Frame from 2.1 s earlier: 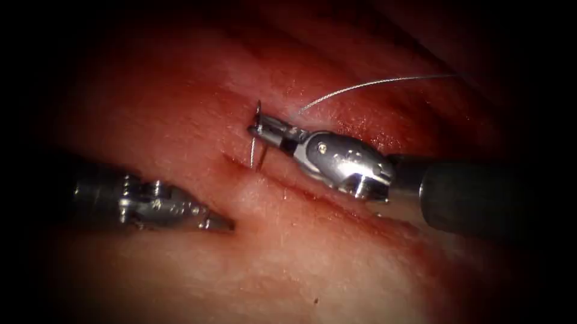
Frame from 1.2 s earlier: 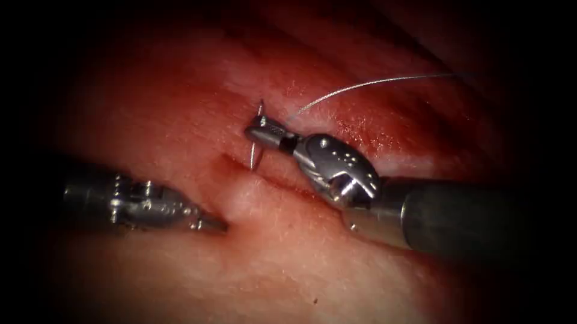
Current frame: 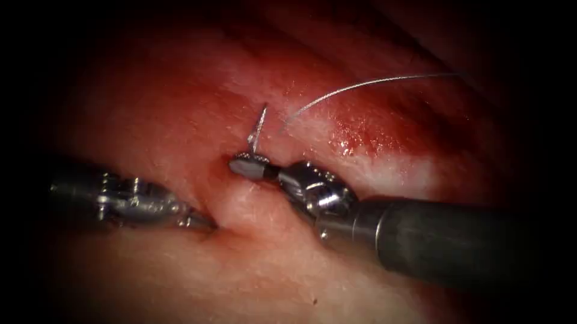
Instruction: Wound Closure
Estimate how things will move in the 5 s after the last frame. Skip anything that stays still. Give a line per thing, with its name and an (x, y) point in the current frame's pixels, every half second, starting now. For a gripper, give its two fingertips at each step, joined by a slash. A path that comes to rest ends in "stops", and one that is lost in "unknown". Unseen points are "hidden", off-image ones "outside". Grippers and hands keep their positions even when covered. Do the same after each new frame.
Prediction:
curved metal suture needle: (251, 157) (252, 157) (253, 156) (253, 158) (251, 165) (250, 168) (252, 167) (252, 165) (250, 161) (247, 175) (228, 200)
left gripper: (216, 225)/(215, 229) (215, 219)/(214, 224) (215, 219)/(213, 224) (213, 218)/(212, 224) (214, 219)/(212, 225) (210, 212)/(206, 224) (208, 200)/(199, 230) (223, 203)/(213, 236) (238, 209)/(232, 227) (239, 226)/(234, 240) (215, 241)/(208, 254)
right gripper: (234, 157)/(229, 165) (246, 142)/(227, 165) (251, 133)/(232, 157) (252, 139)/(248, 147) (240, 151)/(235, 161) (261, 150)/(251, 167) (301, 142)/(287, 167) (298, 149)/(284, 175) (295, 152)/(281, 179) stops

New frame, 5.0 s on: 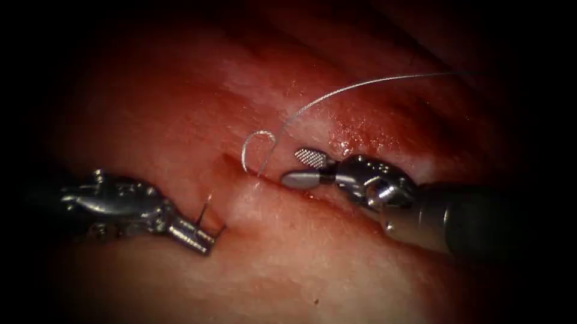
curved metal suture needle: (228, 200) (206, 257) (169, 227) (141, 209) (126, 207) (124, 193) (125, 158) (125, 118) (118, 86) (110, 77) (113, 79)
thin gray suture thread: (328, 95) (334, 93) (325, 97) (321, 99) (320, 103) (320, 106) (308, 109) (296, 118) (287, 126) stops
left gripper: (215, 241)/(208, 254) (197, 280)/(188, 294) (170, 237)/(163, 256) (145, 216)/(137, 238) (132, 218)/(124, 242) (131, 211)/(124, 236) (135, 171)/(129, 195) (135, 131)/(131, 149) (129, 98)/(127, 111) (122, 89)/(120, 103) (126, 90)/(123, 106)
right gripper: (296, 154)/(281, 180) (296, 152)/(282, 179) (275, 160)/(261, 194) (239, 188)/(230, 220) (233, 191)/(224, 220) (231, 202)/(228, 208) (214, 225)/(211, 232) (197, 234)/(187, 265) (209, 216)/(192, 267) (240, 193)/(226, 231) (233, 197)/(225, 217)

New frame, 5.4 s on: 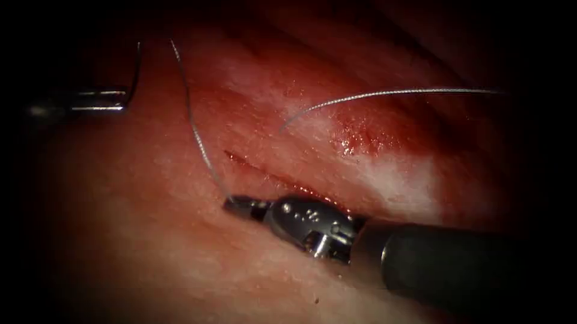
thin gray suture thread: (286, 125) (275, 144) (263, 162) (252, 177) (252, 177) (247, 187) (238, 203) (229, 219) (225, 226) (222, 233) (219, 241)
right gripper: (227, 200)/(224, 206) (194, 259)/(190, 268) (183, 276)/(177, 300) (206, 229)/(193, 288) (229, 192)/(215, 239) (225, 204)/(213, 240) (202, 251)/(194, 275) (180, 297)/(176, 309) (222, 275)/(209, 318) (227, 249)/(218, 277) (232, 222)/(228, 235)

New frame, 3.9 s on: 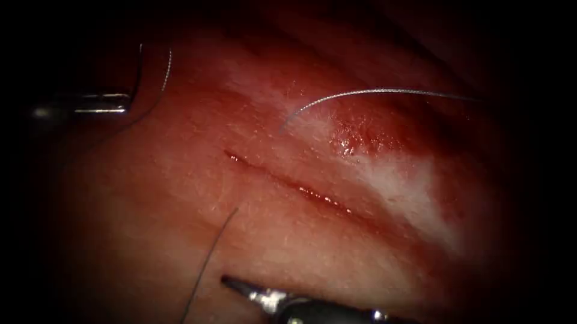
thin gray suture thread: (225, 225) (222, 232) (219, 240) (232, 237) (228, 239) (221, 243) (212, 244) (223, 271) (232, 266) (223, 265) (220, 265)
right gripper: (222, 279)/(207, 323) (226, 252)/(217, 282) (231, 226)/(227, 241) (235, 266)/(233, 274) outside (257, 213)/(242, 265) (237, 182)/(222, 227) (242, 242)/(238, 255) outside outside (251, 207)/(237, 256)

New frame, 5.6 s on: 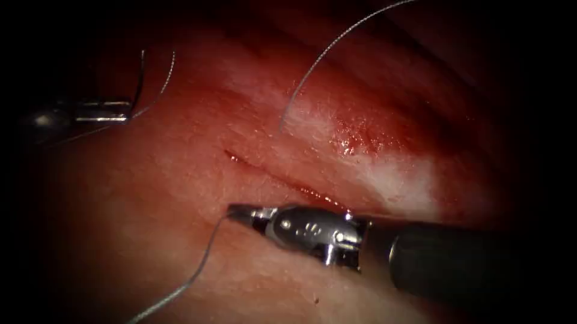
thin gray suture thread: (204, 265) (225, 265) (240, 265) (229, 265) (223, 265) (225, 267) (236, 268) (232, 268) (228, 268) (225, 268) (241, 270)
right gripper: (230, 207)/(227, 214) outside outside outside (248, 198)/(234, 246) (239, 191)/(230, 220) (243, 215)/(241, 222) outside outside (247, 226)/(237, 276) (244, 217)/(239, 241)

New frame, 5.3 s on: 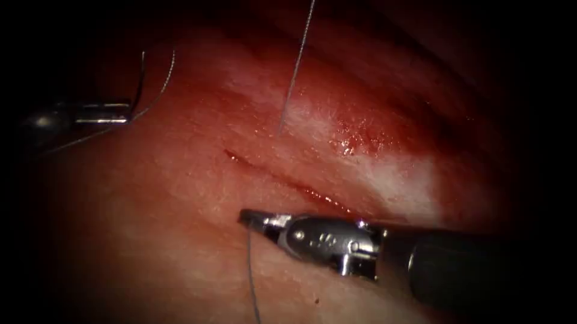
curved metal suture needle: (120, 91) (122, 91) (124, 92) (123, 92) (122, 92) (122, 93) (120, 92) (114, 81) (107, 71) (108, 82) (111, 99)
thin gray suture thread: (251, 272) (245, 272) (231, 270) stops
left gripper: (132, 106)/(130, 121) (133, 106)/(132, 121) (136, 107)/(134, 122) (135, 107)/(134, 123) (135, 108)/(133, 123) (134, 108)/(132, 124) (131, 106)/(130, 122) (125, 94)/(124, 108) (119, 81)/(118, 95) (119, 74)/(119, 106) (121, 69)/(122, 124)
right gripper: (242, 212)/(240, 220) (234, 279)/(232, 287) (222, 287)/(213, 323) (249, 211)/(234, 243) (276, 135)/(255, 161) (288, 87)/(270, 104) (280, 80)/(275, 87) (285, 71)/(271, 87) (291, 61)/(267, 87) (296, 61)/(270, 89) (301, 63)/(276, 91)

